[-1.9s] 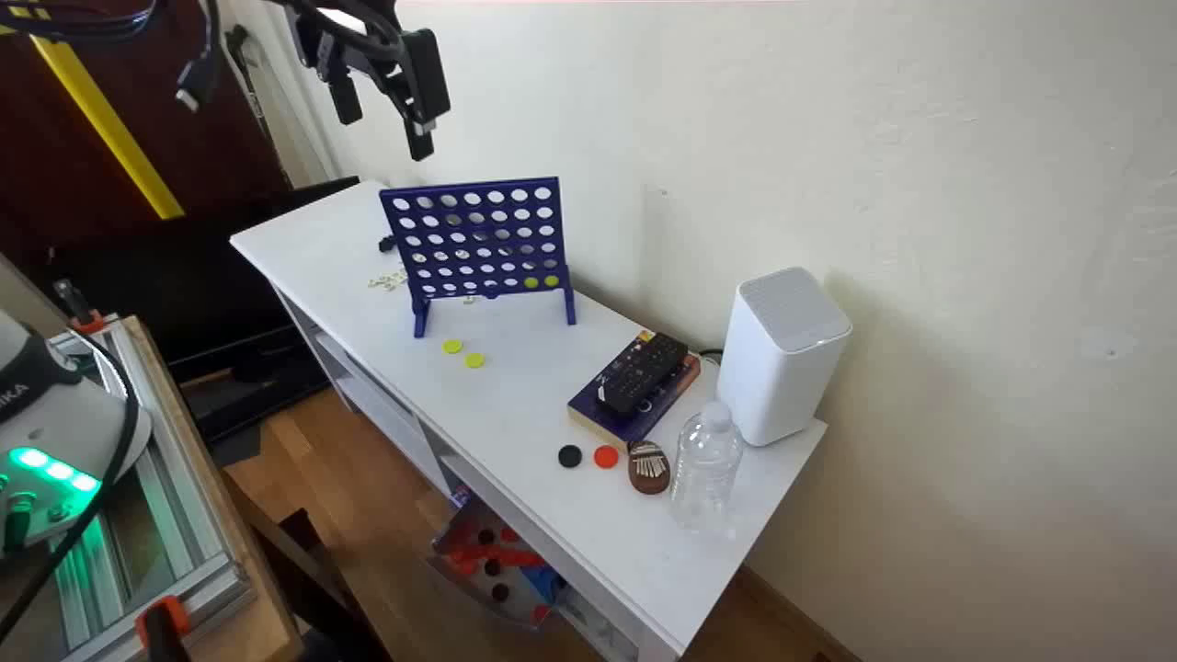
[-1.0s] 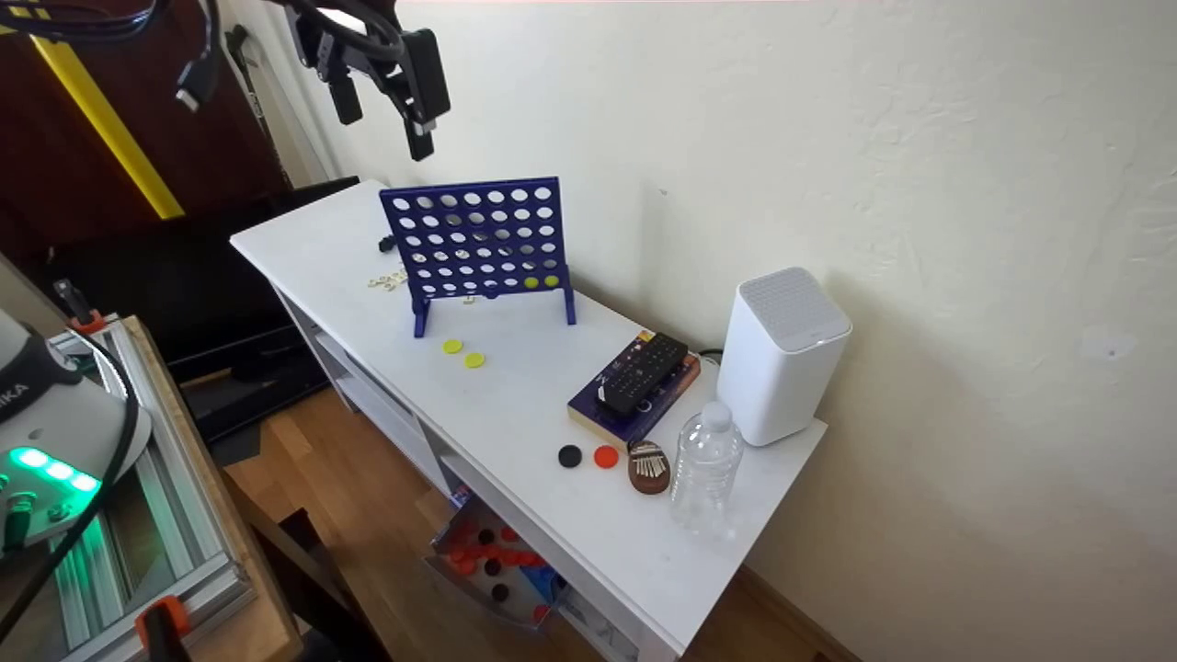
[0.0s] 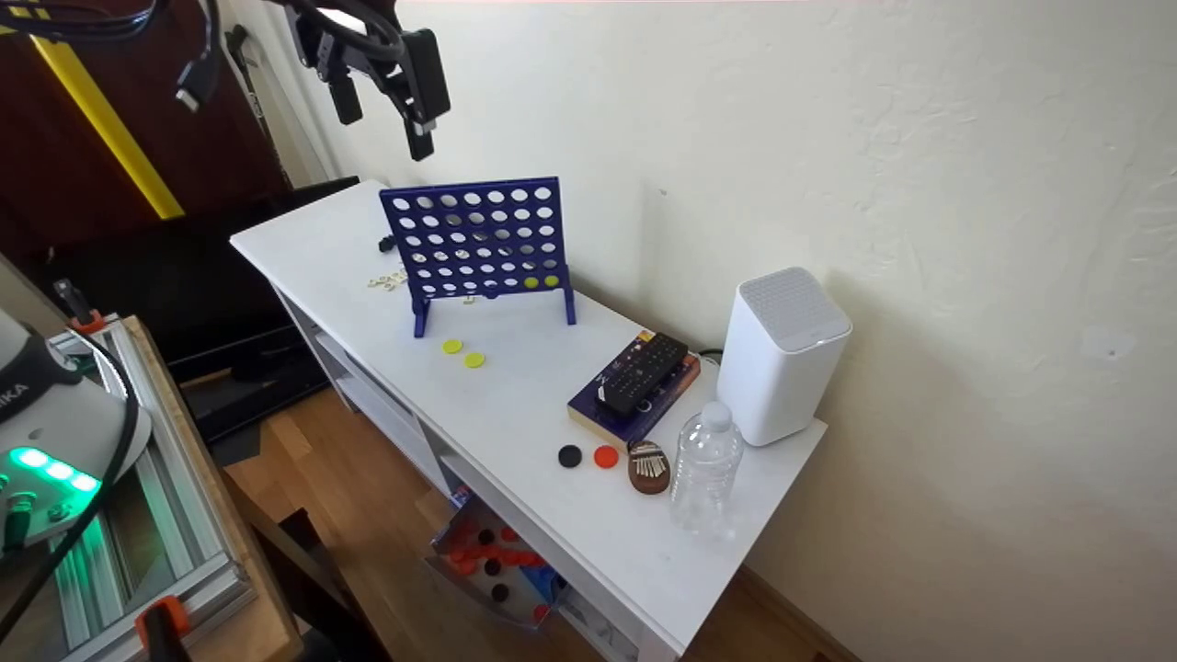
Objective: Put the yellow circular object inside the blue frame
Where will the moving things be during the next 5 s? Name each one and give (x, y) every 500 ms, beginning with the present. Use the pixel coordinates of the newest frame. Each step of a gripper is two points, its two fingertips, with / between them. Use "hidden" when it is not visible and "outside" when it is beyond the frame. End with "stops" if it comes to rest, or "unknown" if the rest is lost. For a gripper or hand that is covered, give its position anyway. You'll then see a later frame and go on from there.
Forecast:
gripper: (423, 156)/(358, 123) (427, 159)/(364, 125) (468, 224)/(415, 187) (473, 296)/(430, 252) (477, 328)/(444, 281) (476, 332)/(445, 285) (467, 365)/(446, 318) (469, 381)/(454, 333) (475, 374)/(461, 329) (477, 369)/(463, 327) (473, 370)/(465, 342)

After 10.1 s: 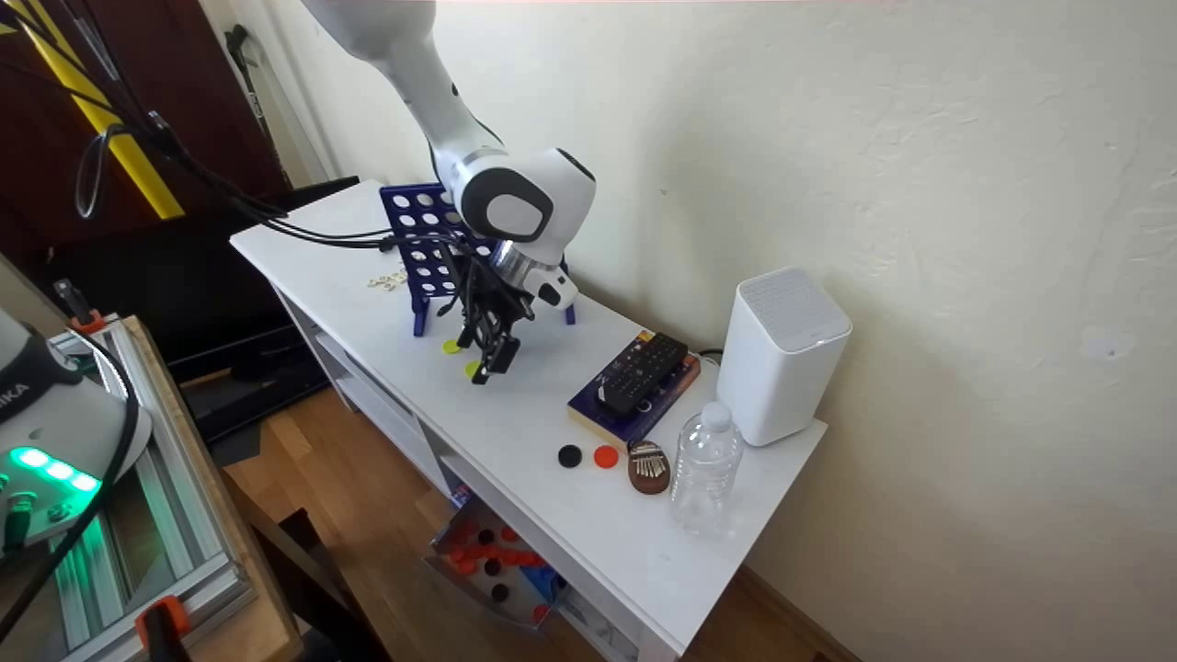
yellow disc: (474, 368) (474, 368) (474, 368) (474, 368) (474, 368) (474, 368) (478, 373) (488, 379) (497, 372) (484, 336) (469, 302)
gripper: (477, 384)/(463, 351) (476, 385)/(464, 355) (474, 384)/(465, 363) (476, 386)/(467, 362) (482, 386)/(471, 358) (478, 377)/(473, 364) (480, 379)/(475, 366) (496, 396)/(492, 382) (506, 384)/(498, 370) (495, 342)/(481, 330) (476, 310)/(458, 301)

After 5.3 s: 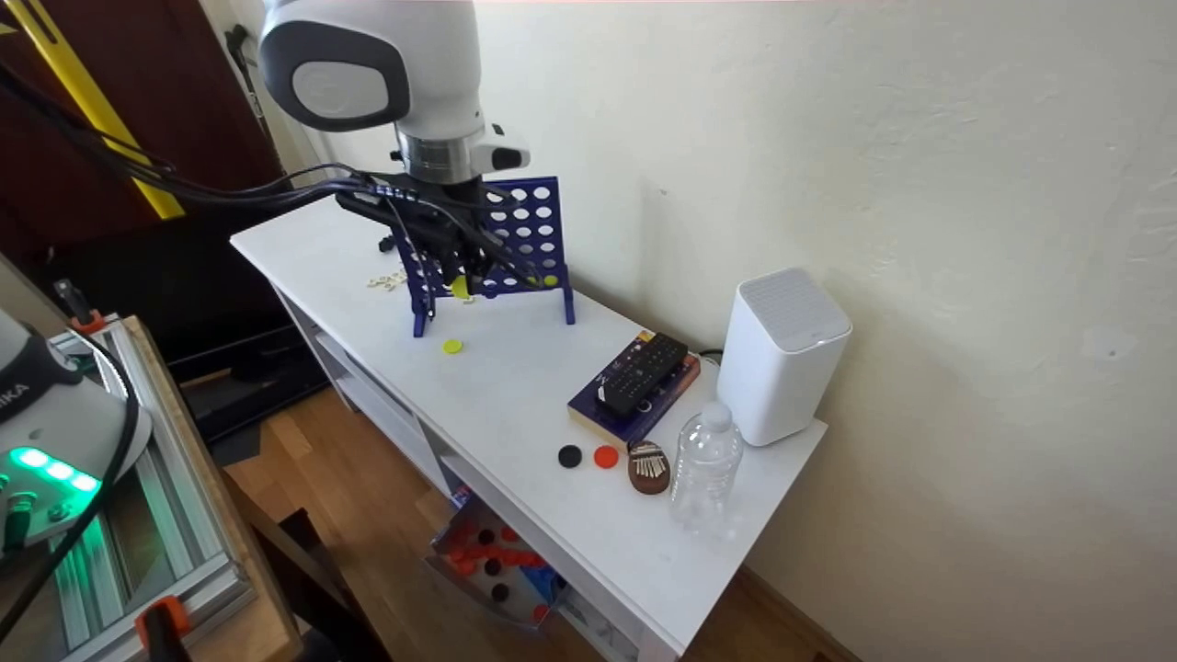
yellow disc: (462, 287) (467, 244) (463, 215) (468, 197) (473, 182) (474, 177) (474, 177) (477, 173) (478, 176) stops
gripper: (473, 292)/(453, 284) (478, 250)/(456, 245) (478, 220)/(455, 217) (483, 200)/(459, 198) (488, 186)/(464, 185) (488, 180)/(465, 179) stops

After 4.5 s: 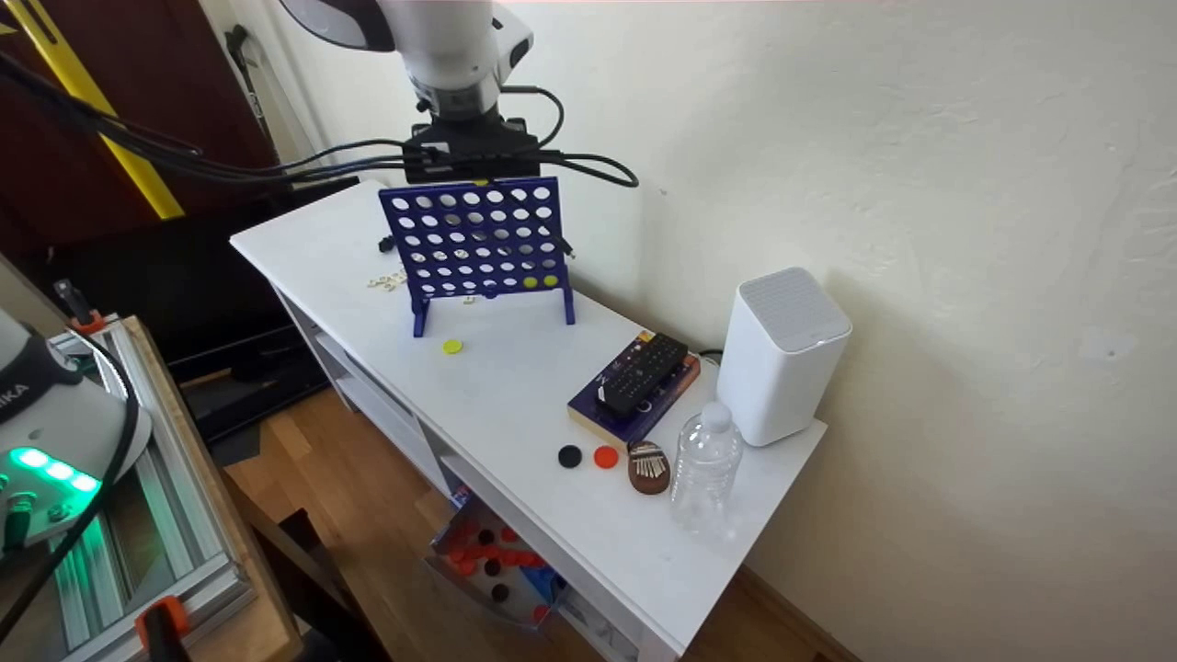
yellow disc: (482, 180) (484, 183) (489, 185) (493, 187) (495, 188) (495, 188) (495, 189) (495, 191) (495, 191) (495, 191) (508, 233)

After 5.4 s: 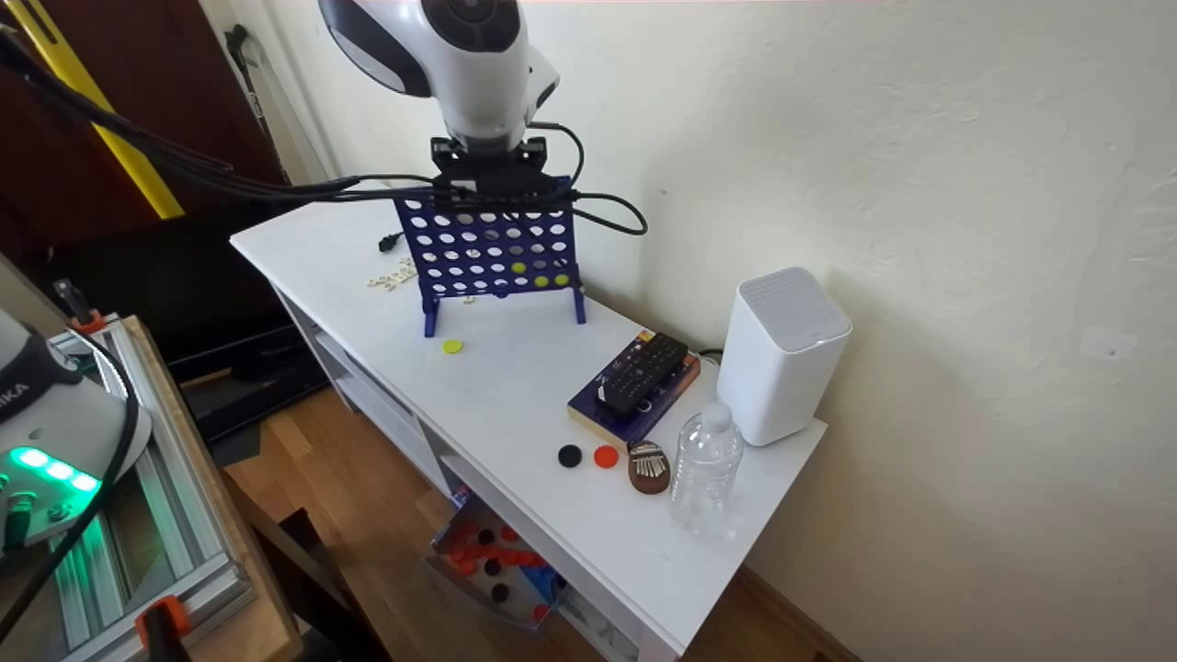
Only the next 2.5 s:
gripper: (516, 182)/(471, 182) (522, 180)/(461, 180) (514, 171)/(453, 168) (516, 158)/(451, 150) (508, 193)/(442, 178) (494, 222)/(424, 210)

